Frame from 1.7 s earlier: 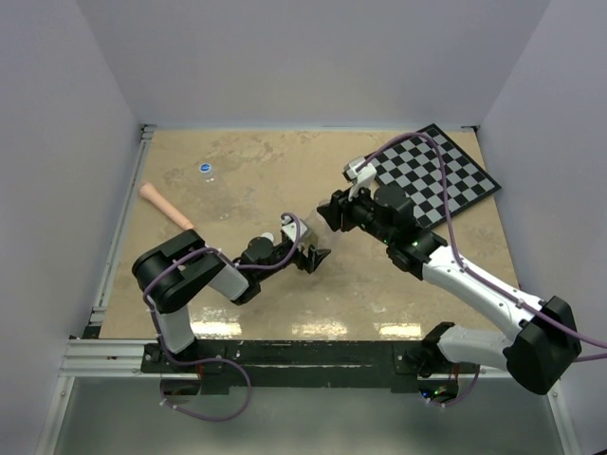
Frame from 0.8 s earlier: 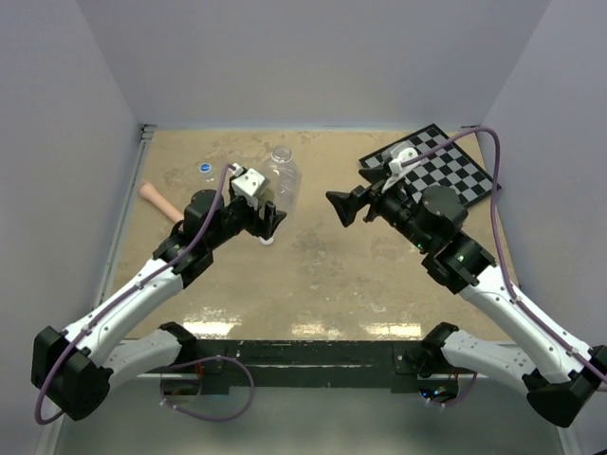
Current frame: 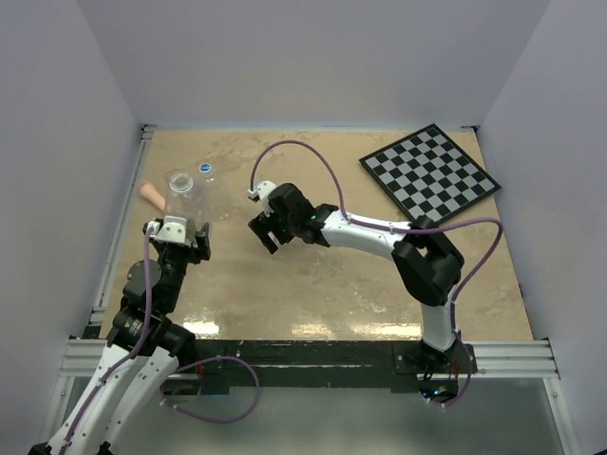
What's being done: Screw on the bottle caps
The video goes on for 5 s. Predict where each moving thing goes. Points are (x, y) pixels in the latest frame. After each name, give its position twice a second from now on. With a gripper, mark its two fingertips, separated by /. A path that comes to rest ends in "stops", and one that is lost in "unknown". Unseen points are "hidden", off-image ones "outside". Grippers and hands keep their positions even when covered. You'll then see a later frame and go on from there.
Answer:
clear wide-mouth plastic bottle: (183, 202) (180, 200) (192, 202) (204, 205) (240, 222) (270, 238) (278, 244) (277, 245) (277, 246) (277, 248) (280, 250)
white bottle cap: (267, 239) hidden hidden hidden hidden (312, 216) (304, 230) (301, 232) (300, 234) (299, 237) (301, 240)
robot's left gripper: (177, 218)/(206, 223) (173, 218)/(203, 222) (174, 217)/(204, 222) (193, 216)/(221, 226) (231, 225)/(251, 245) (259, 240)/(270, 265) (265, 243)/(274, 269) (266, 245)/(274, 271) (266, 245)/(275, 272) (267, 246)/(274, 273) (269, 250)/(276, 277)
robot's right gripper: (265, 242)/(285, 222) (262, 248)/(276, 232) (262, 244)/(271, 234) (278, 248)/(286, 239) (297, 214)/(306, 202) (310, 224)/(316, 208) (304, 237)/(307, 221) (301, 239)/(303, 223) (301, 241)/(303, 225) (301, 243)/(302, 227) (301, 248)/(302, 232)

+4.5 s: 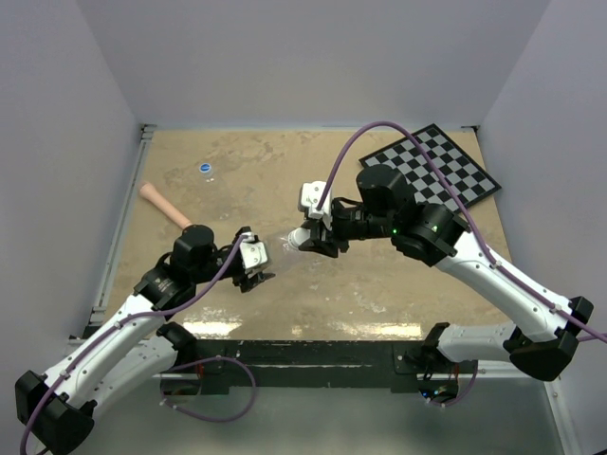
clear wide-mouth plastic bottle: (277, 248) (280, 250) (279, 247) (279, 243) (284, 245) (290, 249) (295, 253) (297, 246) (296, 237) (300, 228) (303, 223)
white bottle cap: (299, 238) (300, 239) (298, 233) (295, 227) (297, 228) (300, 232) (302, 235) (299, 225) (299, 211) (302, 198) (305, 194)
robot's left gripper: (267, 246)/(275, 274) (269, 250)/(276, 278) (266, 249)/(274, 275) (266, 241)/(279, 266) (271, 235)/(287, 257) (287, 242)/(299, 266) (290, 256)/(296, 282) (292, 249)/(300, 275) (286, 240)/(300, 263) (291, 235)/(307, 255) (292, 230)/(312, 248)
robot's right gripper: (300, 244)/(302, 227) (301, 248)/(302, 232) (297, 246)/(299, 230) (293, 233)/(299, 220) (293, 220)/(303, 210) (299, 224)/(306, 212) (300, 243)/(302, 227) (297, 232)/(300, 216) (296, 216)/(303, 202) (297, 203)/(307, 192) (302, 198)/(312, 188)

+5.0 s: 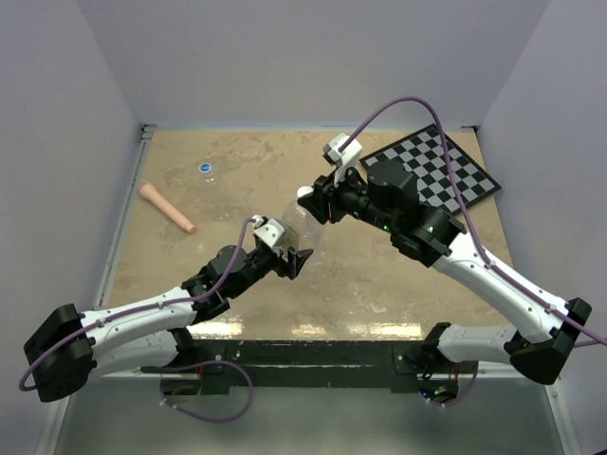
clear wide-mouth plastic bottle: (303, 223) (296, 216) (305, 235) (311, 247) (313, 252) (314, 254) (313, 250) (312, 247) stops
white bottle cap: (305, 194) (296, 186) (309, 205) (317, 220) (319, 228) (320, 229) (319, 225) (319, 221) (317, 217) stops
robot's left gripper: (292, 230)/(312, 248) (290, 224)/(310, 241) (290, 228)/(306, 249) (306, 248)/(311, 275) (308, 249)/(312, 277) (309, 250)/(312, 279) (309, 250)/(313, 278) (306, 242)/(313, 269) stops
robot's right gripper: (302, 198)/(312, 188) (305, 209)/(327, 187) (321, 205)/(339, 174) (316, 235)/(319, 197) (315, 243)/(312, 211) (314, 238)/(312, 218) (314, 237)/(312, 217) (311, 228)/(310, 208) (312, 231)/(313, 205) (317, 232)/(318, 199) (310, 234)/(309, 205)

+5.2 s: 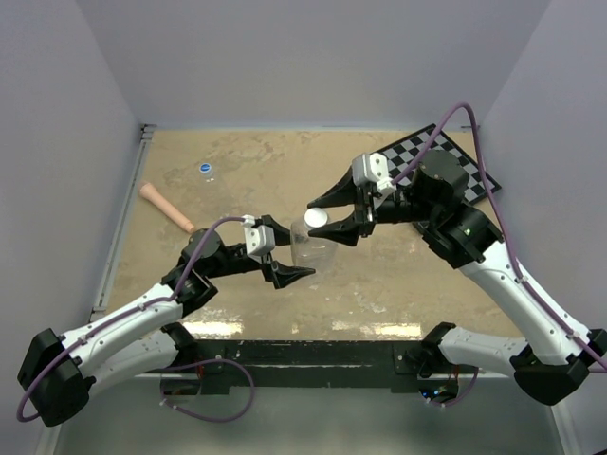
clear wide-mouth plastic bottle: (313, 245) (313, 241) (312, 225) (313, 208) (297, 196) (306, 226) (312, 236) (313, 234) (315, 230) (312, 222) (310, 215)
white bottle cap: (316, 218) (316, 214) (319, 196) (324, 180) (299, 166) (315, 199) (323, 210) (324, 209) (324, 203) (323, 192) (323, 183)
robot's left gripper: (308, 239)/(314, 268) (308, 238)/(315, 267) (299, 224)/(317, 246) (300, 214)/(323, 232) (283, 203)/(305, 220) (299, 231)/(311, 256) (306, 237)/(314, 264) (306, 236)/(314, 264) (303, 230)/(318, 255) (299, 222)/(321, 239) (295, 218)/(318, 236)
robot's right gripper: (309, 231)/(308, 206) (307, 226)/(307, 206) (307, 199)/(313, 183) (316, 182)/(328, 172) (309, 197)/(324, 169) (316, 223)/(316, 187) (315, 228)/(311, 197) (314, 224)/(312, 205) (310, 209)/(312, 191) (304, 182)/(313, 171) (303, 188)/(320, 168)

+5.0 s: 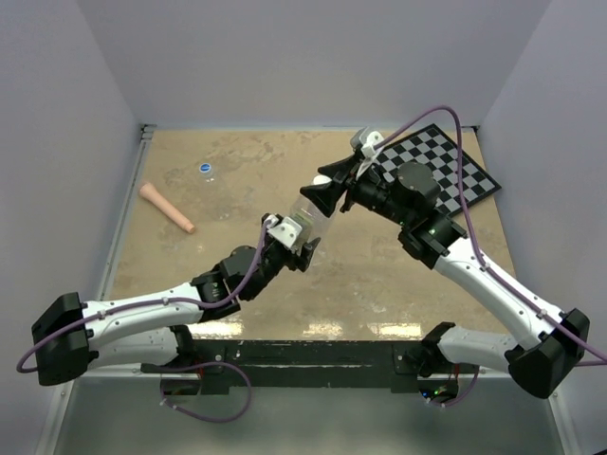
clear wide-mouth plastic bottle: (310, 214) (316, 231) (320, 239) (322, 240) (322, 231) (323, 220) (319, 213) (303, 206) (308, 216) (312, 226) (315, 234)
white bottle cap: (322, 182) (327, 202) (331, 214) (332, 216) (333, 203) hidden hidden (311, 176) (317, 187) (322, 199) (327, 210)
robot's left gripper: (295, 218)/(318, 236) (305, 228)/(317, 253) (313, 241)/(320, 268) (314, 240)/(321, 268) (310, 232)/(320, 259) (307, 223)/(328, 243) (306, 220)/(329, 238) (297, 215)/(311, 239) (308, 235)/(314, 263) (309, 236)/(314, 265) (306, 228)/(320, 254)
robot's right gripper: (302, 187)/(319, 169) (313, 210)/(320, 178) (314, 221)/(315, 199) (314, 224)/(313, 205) (310, 208)/(313, 191) (308, 179)/(318, 168) (310, 176)/(323, 165) (317, 204)/(329, 172) (314, 220)/(317, 194) (314, 221)/(315, 201) (312, 207)/(315, 189)

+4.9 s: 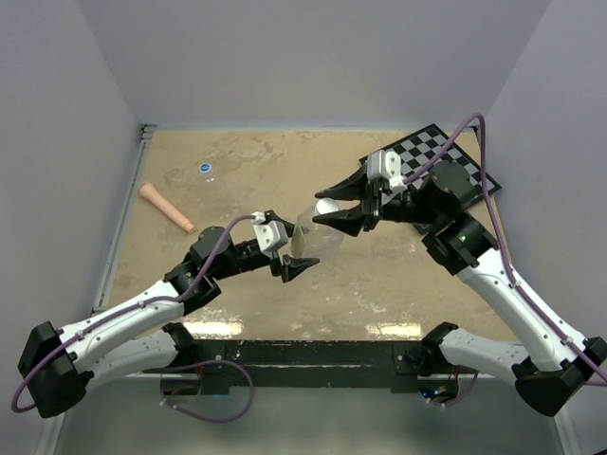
clear wide-mouth plastic bottle: (316, 233) (314, 238) (311, 243) (309, 248) (311, 254) (310, 253) (303, 241) (300, 230) (304, 229) (311, 227) (327, 214)
white bottle cap: (326, 208) (328, 216) (331, 225) (333, 233) (334, 241) (333, 241) (328, 230) (326, 216) (326, 211) (326, 209) hidden
robot's left gripper: (309, 231)/(319, 259) (301, 223)/(322, 244) (291, 224)/(305, 249) (293, 244)/(298, 272) (294, 249)/(298, 278) (295, 249)/(298, 278) (285, 239)/(294, 267) (275, 231)/(290, 257) (287, 229)/(304, 253) (289, 230)/(307, 254) (241, 209)/(275, 229)
robot's right gripper: (313, 214)/(315, 195) (312, 190)/(319, 176) (325, 211)/(338, 175) (339, 240)/(346, 201) (336, 254)/(337, 218) (333, 248)/(332, 232) (323, 237)/(325, 220) (317, 224)/(322, 209) (311, 226)/(322, 199) (312, 213)/(318, 200) (322, 189)/(333, 180)

